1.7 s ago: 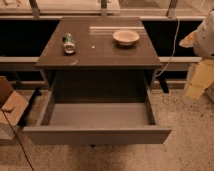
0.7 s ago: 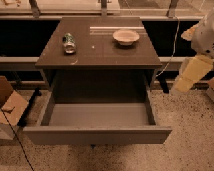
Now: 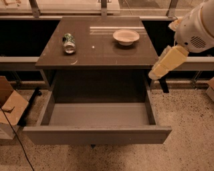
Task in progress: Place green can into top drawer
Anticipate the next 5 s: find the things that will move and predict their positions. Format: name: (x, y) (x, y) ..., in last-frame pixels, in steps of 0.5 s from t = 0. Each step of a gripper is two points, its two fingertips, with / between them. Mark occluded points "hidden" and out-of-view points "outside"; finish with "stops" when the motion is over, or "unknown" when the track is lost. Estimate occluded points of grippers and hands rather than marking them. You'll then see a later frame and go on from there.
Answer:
robot gripper with yellow fingers: (152, 77)/(170, 26) (141, 73)/(157, 26) (130, 69)/(144, 25) (119, 65)/(132, 26) (115, 64)/(127, 27) (104, 64)/(118, 29) (92, 64)/(109, 30) (83, 64)/(100, 32) (78, 62)/(94, 33) (75, 62)/(91, 33) (71, 60)/(87, 33)

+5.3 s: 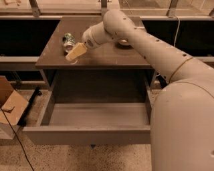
green can: (69, 43) (69, 43) (69, 43) (69, 43) (69, 43) (68, 44) (64, 45) stops
robot gripper with yellow fingers: (68, 58)/(84, 33) (65, 57)/(81, 32) (62, 55)/(78, 31) (59, 55)/(76, 31) (56, 55)/(73, 32) (55, 54)/(70, 34) (56, 49)/(67, 37) (58, 48)/(67, 38) (60, 47)/(68, 37) (62, 47)/(69, 37) (62, 46)/(68, 36)

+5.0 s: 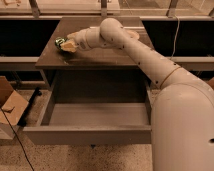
green can: (66, 45) (69, 44) (76, 43) (85, 54) (94, 64) (101, 80) (104, 96) (98, 101) (93, 106) (89, 111) (88, 116)
robot gripper with yellow fingers: (62, 46)/(68, 36) (66, 44)/(72, 34) (74, 43)/(79, 33) (84, 54)/(89, 43) (94, 64)/(99, 54) (99, 79)/(104, 70) (101, 93)/(106, 85) (97, 95)/(100, 89) (93, 97)/(94, 93) (91, 99)/(91, 97) (92, 103)/(92, 100)

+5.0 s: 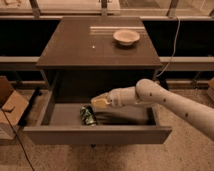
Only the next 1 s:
robot gripper with yellow fingers: (92, 103)/(92, 100) (90, 104)/(92, 99) (86, 108)/(95, 97)

